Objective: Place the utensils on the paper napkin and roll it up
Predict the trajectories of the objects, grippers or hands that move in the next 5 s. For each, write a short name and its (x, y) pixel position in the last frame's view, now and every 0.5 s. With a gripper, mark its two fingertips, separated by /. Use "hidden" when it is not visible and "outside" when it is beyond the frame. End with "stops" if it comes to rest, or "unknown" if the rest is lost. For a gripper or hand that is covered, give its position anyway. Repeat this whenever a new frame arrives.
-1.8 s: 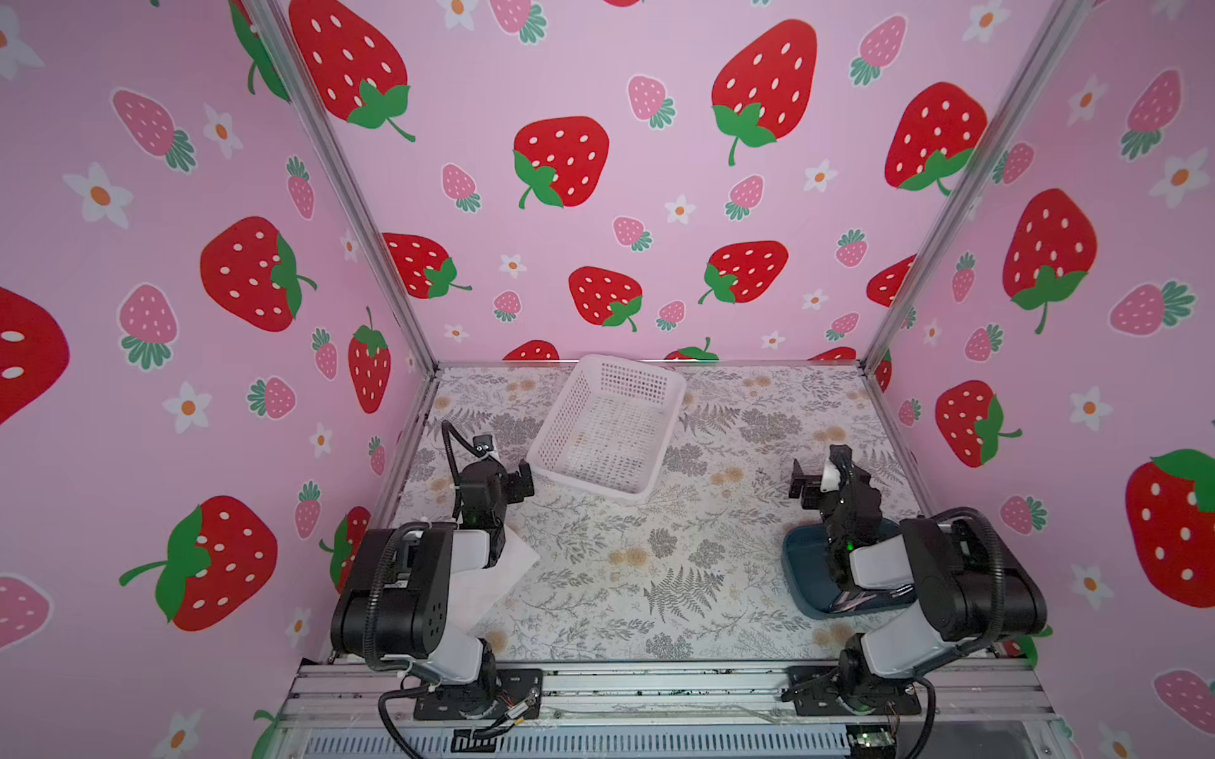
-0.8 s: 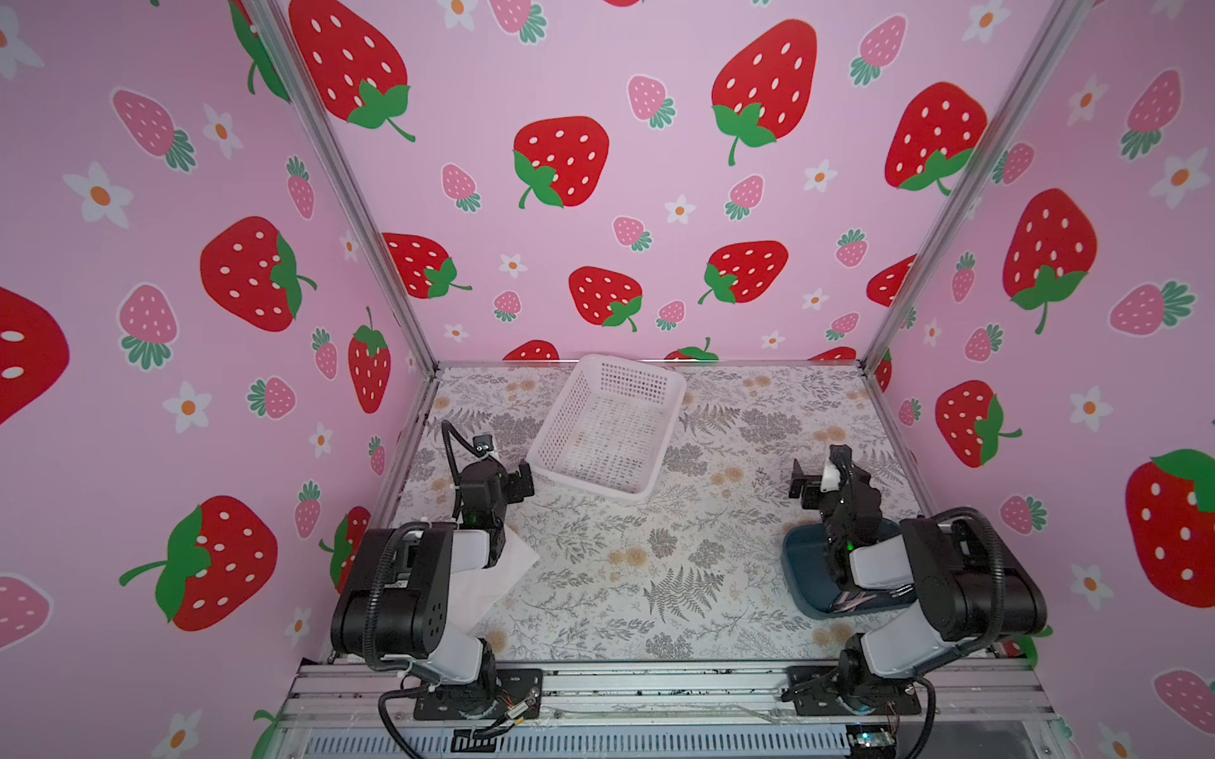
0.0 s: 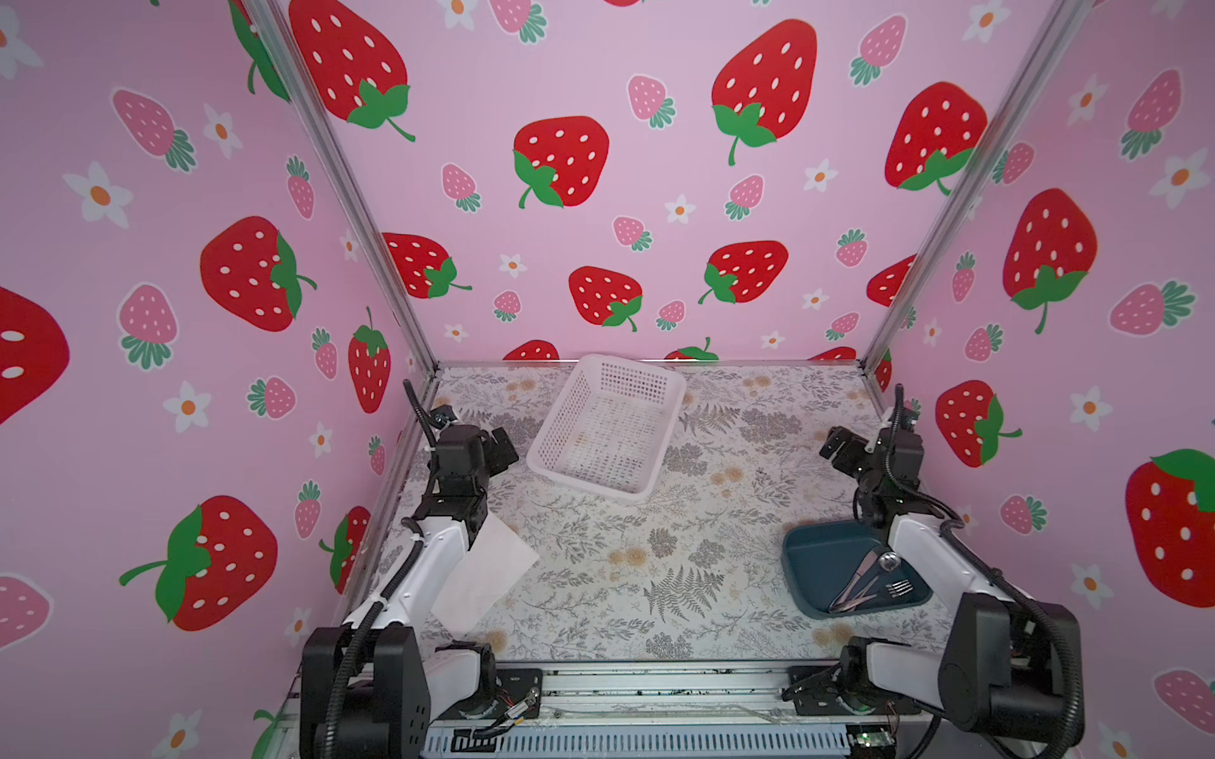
dark blue tray: (854, 569) (854, 569) (856, 571) (848, 559) (835, 543) (818, 528) stops
white paper napkin: (475, 573) (475, 573) (475, 573) (475, 573) (475, 573) (475, 573) (475, 573) (475, 573) (482, 573) (504, 571) (523, 569)
metal spoon: (868, 581) (868, 583) (868, 586) (858, 572) (845, 553) (830, 533) stops
metal fork: (875, 598) (875, 600) (877, 604) (870, 587) (859, 564) (841, 541) stops
metal knife: (854, 579) (854, 583) (853, 587) (846, 573) (836, 553) (824, 533) stops
robot's left gripper: (456, 454)/(500, 434) (539, 483)/(571, 464) (565, 500)/(597, 479) (570, 479)/(601, 456) (556, 470)/(583, 445) (547, 474)/(576, 448) (534, 489)/(567, 465) (496, 560)/(532, 529) (516, 577)/(547, 548) (555, 566)/(586, 544) (522, 556)/(556, 533)
robot's right gripper: (835, 431)/(874, 455) (839, 480)/(873, 516) (859, 481)/(896, 519) (828, 507)/(861, 544) (780, 476)/(811, 499) (762, 474)/(795, 489) (764, 486)/(797, 501) (760, 484)/(793, 497) (764, 486)/(800, 499) (770, 487)/(806, 499) (762, 488)/(796, 502)

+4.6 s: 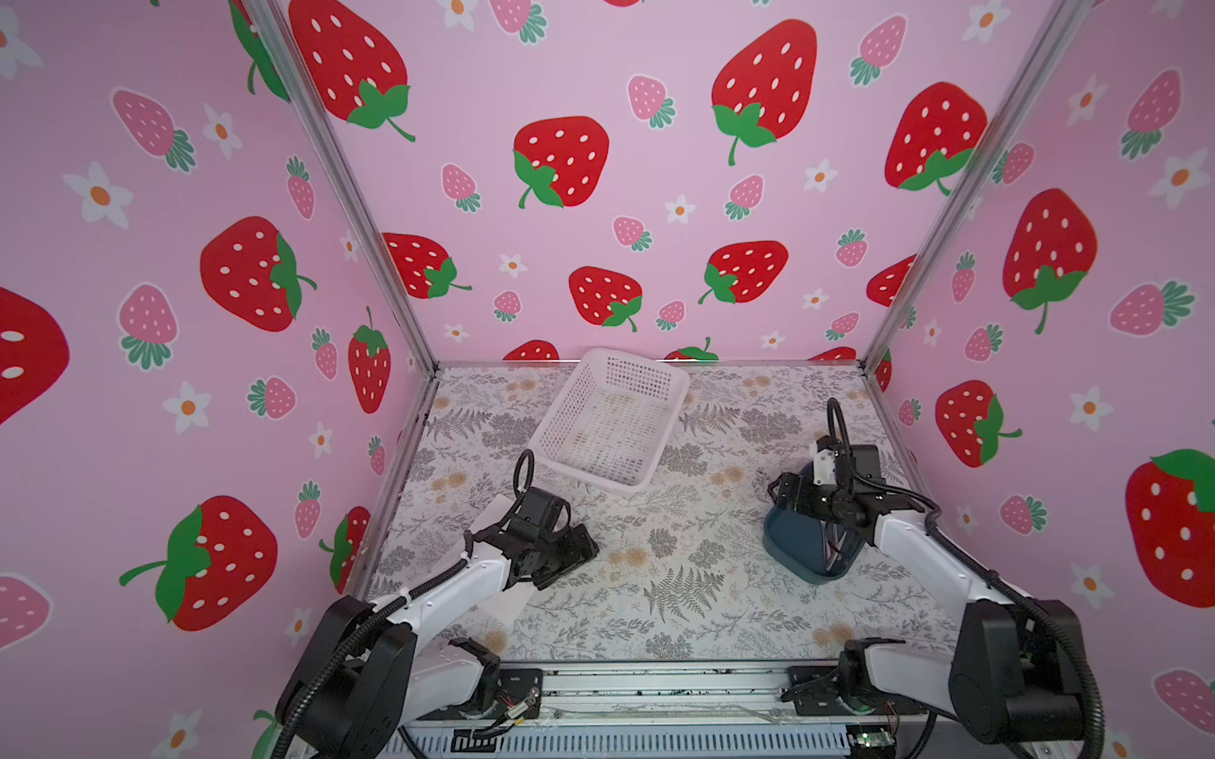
white plastic basket: (611, 419) (611, 419) (611, 419) (611, 419) (611, 419) (611, 419) (611, 419) (611, 419) (611, 419) (586, 439) (561, 452)
white paper napkin: (509, 571) (526, 569) (544, 566) (579, 567) (621, 569) (621, 569) (641, 564) (664, 557) stops
robot's left gripper: (565, 570)/(597, 551) (516, 556)/(550, 533) (536, 556)/(567, 535) (627, 573)/(662, 564) (608, 541)/(645, 532) (550, 557)/(585, 540) (562, 549)/(594, 535) (568, 525)/(602, 510) (591, 450)/(623, 442) (522, 473)/(553, 458) (487, 482)/(516, 462)
robot's right gripper: (770, 488)/(807, 500) (761, 487)/(794, 500) (759, 484)/(790, 498) (751, 499)/(778, 511) (701, 540)/(713, 542) (650, 562)/(663, 560) (660, 549)/(671, 551) (692, 541)/(706, 543) (689, 511)/(706, 514) (687, 522)/(703, 524) (674, 524)/(689, 525)

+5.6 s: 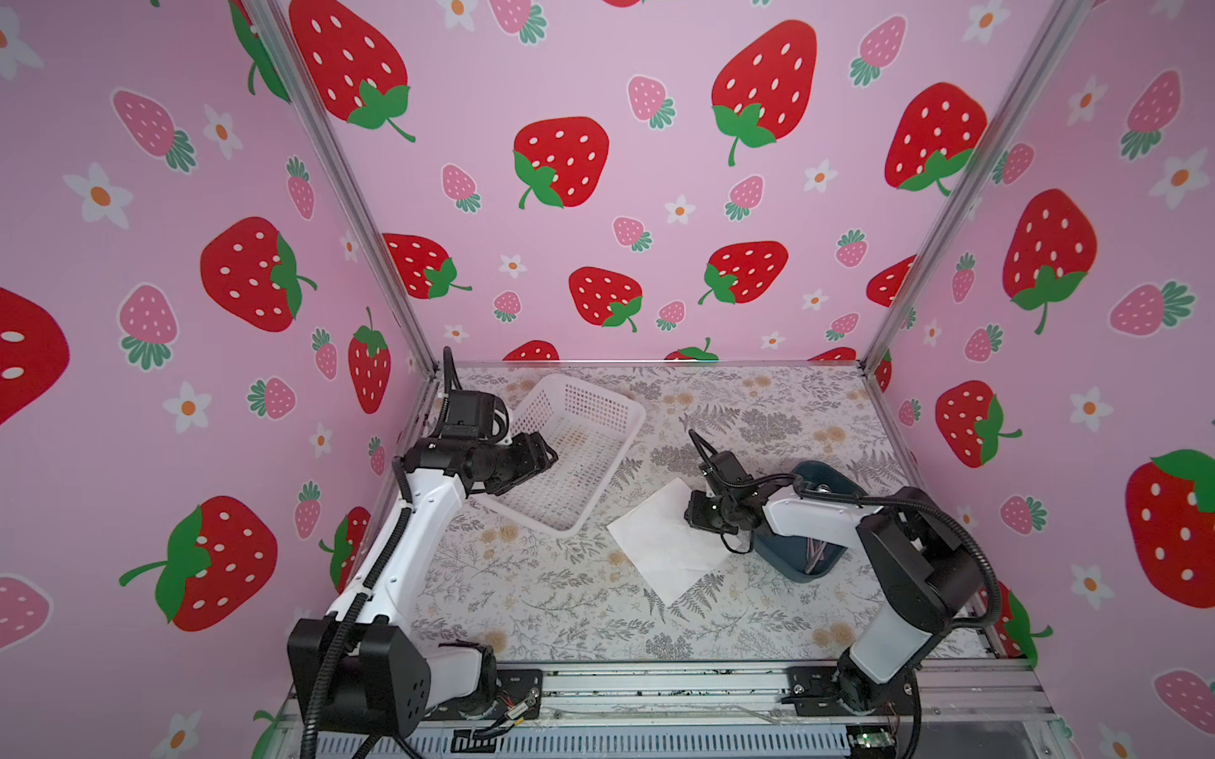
dark blue tray: (809, 520) (808, 520) (805, 518) (795, 506) stops
metal fork: (826, 539) (826, 538) (824, 535) (814, 519) (809, 514) stops
metal knife: (809, 531) (809, 530) (807, 527) (798, 511) (794, 505) stops
robot's left gripper: (529, 472)/(557, 457) (591, 495)/(622, 488) (614, 510)/(646, 507) (609, 509)/(642, 507) (615, 508)/(648, 507) (623, 513)/(656, 514) (627, 517)/(662, 518) (648, 523)/(684, 527) stops
robot's right gripper: (686, 515)/(695, 518) (741, 468)/(763, 480) (784, 474)/(812, 493) (740, 447)/(764, 456) (802, 468)/(820, 473) (800, 497)/(808, 498) (797, 494)/(805, 495) (793, 492)/(795, 492) stops

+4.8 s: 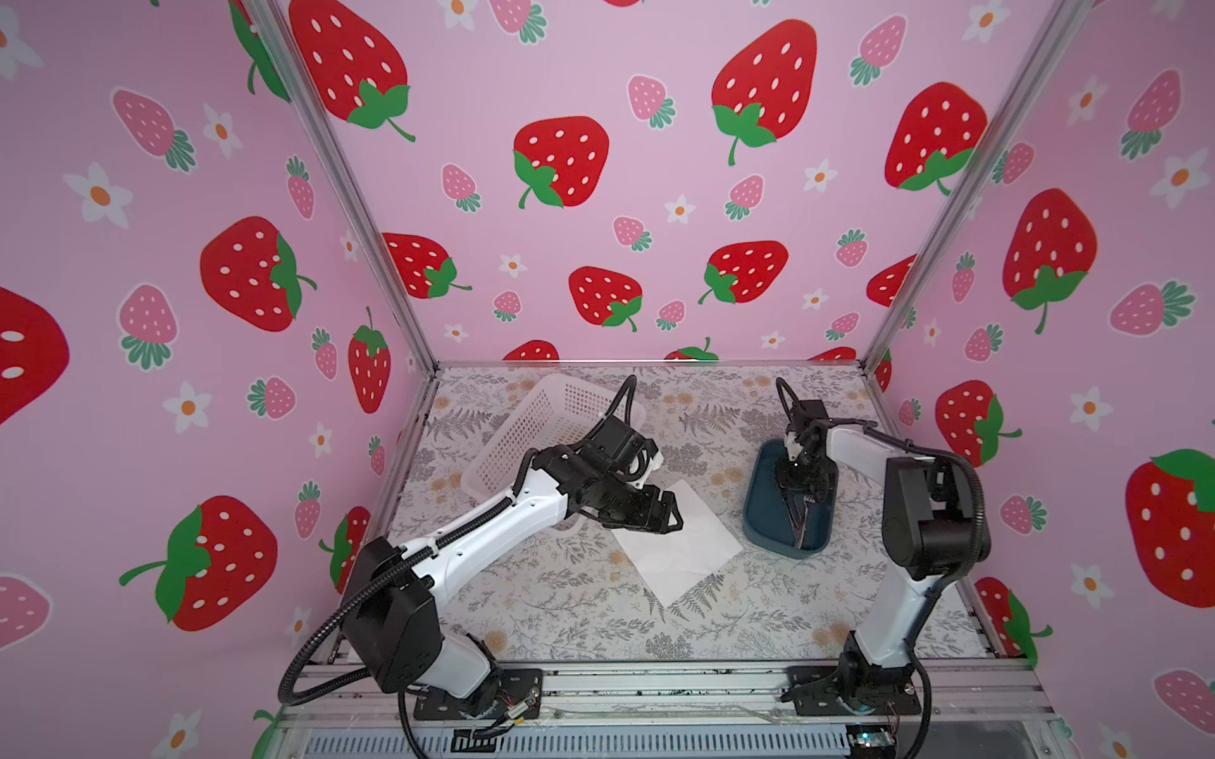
metal spoon: (805, 505) (803, 505) (803, 505) (803, 501) (757, 500) (689, 515) (667, 523) stops
robot's left gripper: (645, 522)/(681, 526) (640, 522)/(677, 527) (639, 512)/(677, 513) (636, 513)/(674, 513) (630, 512)/(668, 513) (591, 506)/(630, 504) (578, 507)/(617, 503) (579, 510)/(617, 505) (582, 512)/(621, 507) (591, 514)/(630, 510) (610, 503)/(647, 493)
robot's right gripper: (787, 495)/(791, 495) (788, 494)/(789, 494) (794, 504)/(795, 504) (796, 503)/(797, 503) (760, 475)/(761, 475) (680, 516)/(681, 516) (660, 516)/(661, 516) (659, 517)/(660, 518) (656, 517)/(666, 519) (692, 481)/(708, 486) (755, 474)/(798, 489)

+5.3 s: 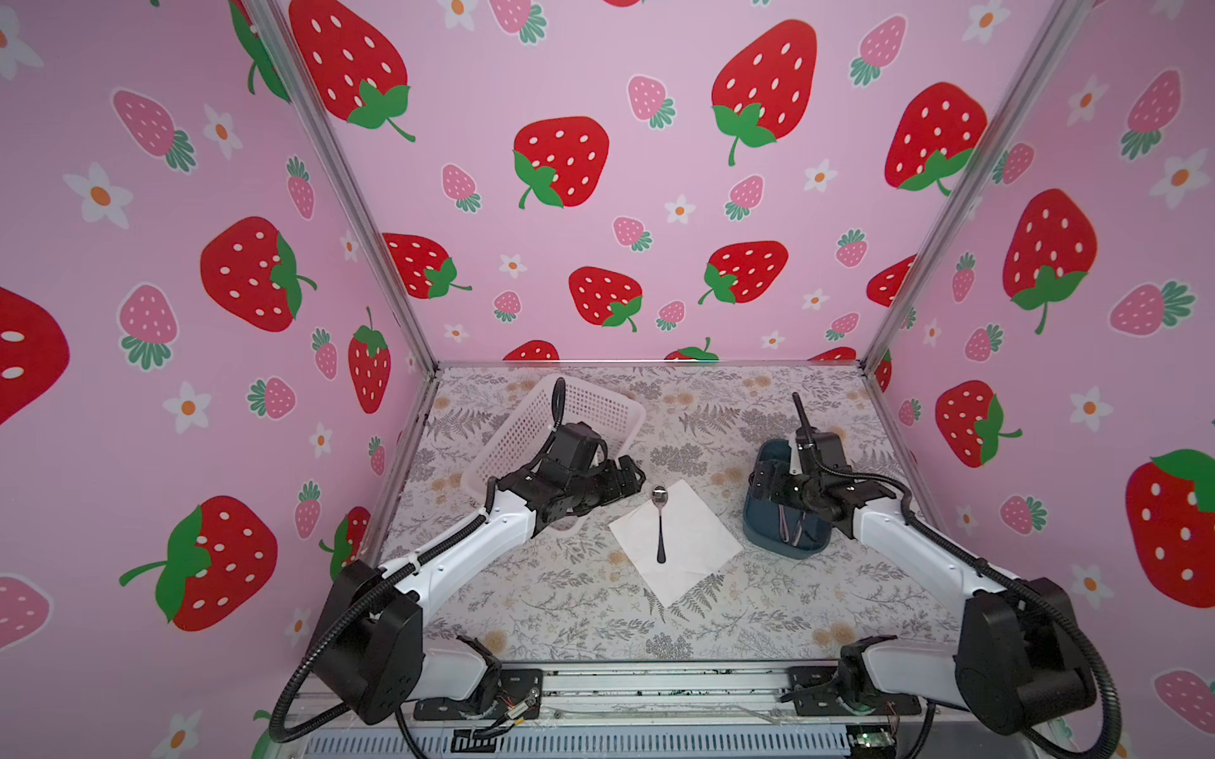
robot's left gripper: (606, 491)/(642, 476) (603, 485)/(637, 467) (623, 495)/(660, 487) (627, 505)/(664, 504) (629, 506)/(666, 506) (629, 506)/(666, 506) (630, 506)/(667, 506) (631, 504)/(668, 504) (633, 506)/(669, 505) (633, 506)/(669, 506) (648, 508)/(685, 509)
robot's right gripper: (753, 476)/(794, 490) (754, 490)/(789, 498) (761, 506)/(784, 511) (771, 510)/(789, 514) (771, 519)/(789, 522) (771, 517)/(789, 520) (782, 500)/(800, 503) (794, 507)/(810, 510) (802, 506)/(819, 510) (795, 508)/(801, 509) (791, 502)/(797, 504)

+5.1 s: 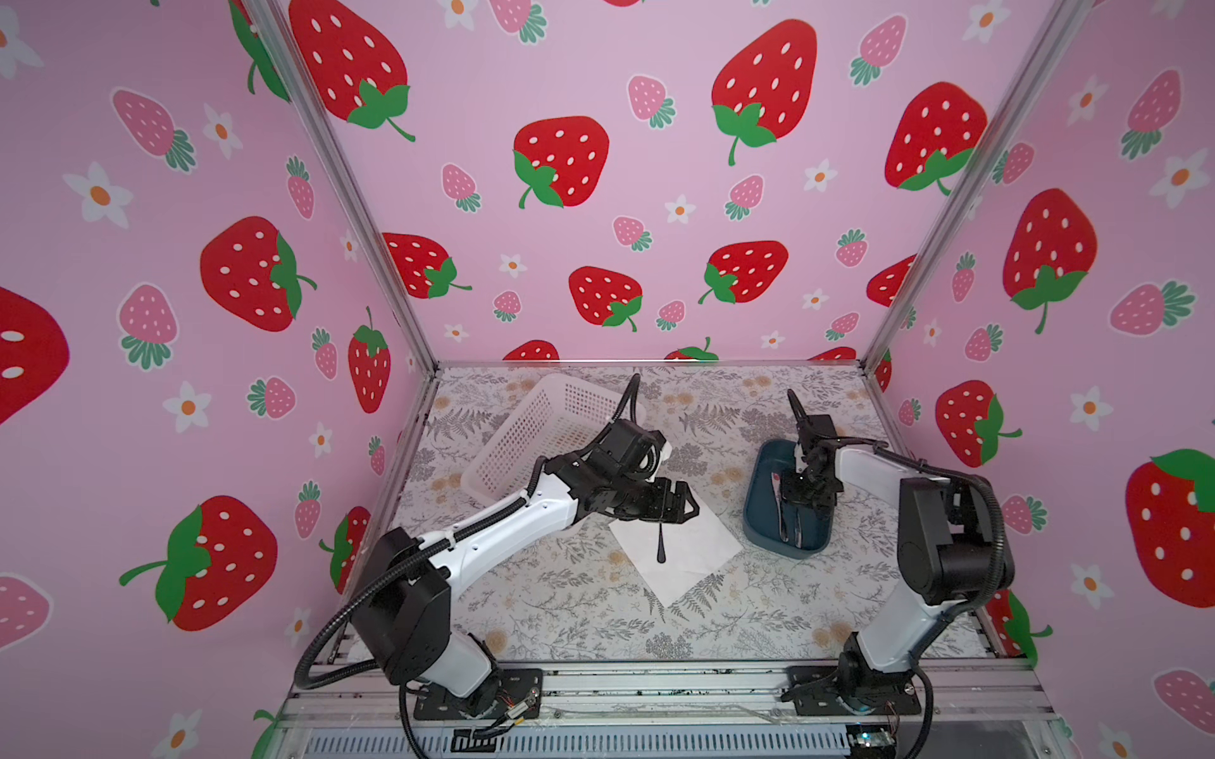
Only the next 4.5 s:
metal fork: (799, 512) (797, 510) (797, 509) (759, 511) (721, 513) (691, 520) (679, 527) stops
robot's left gripper: (661, 510)/(699, 513) (703, 514)/(745, 521) (702, 517)/(744, 525) (691, 515)/(733, 524) (658, 508)/(702, 513) (618, 504)/(662, 504) (613, 503)/(657, 501) (616, 506)/(659, 504) (626, 510)/(668, 509) (674, 518)/(715, 521)
robot's right gripper: (790, 502)/(797, 504) (791, 503)/(797, 505) (790, 504)/(792, 505) (799, 496)/(800, 496) (747, 478)/(748, 478) (683, 515)/(685, 515) (675, 518)/(676, 518) (669, 515)/(674, 516) (685, 493)/(691, 494) (780, 506)/(788, 509)

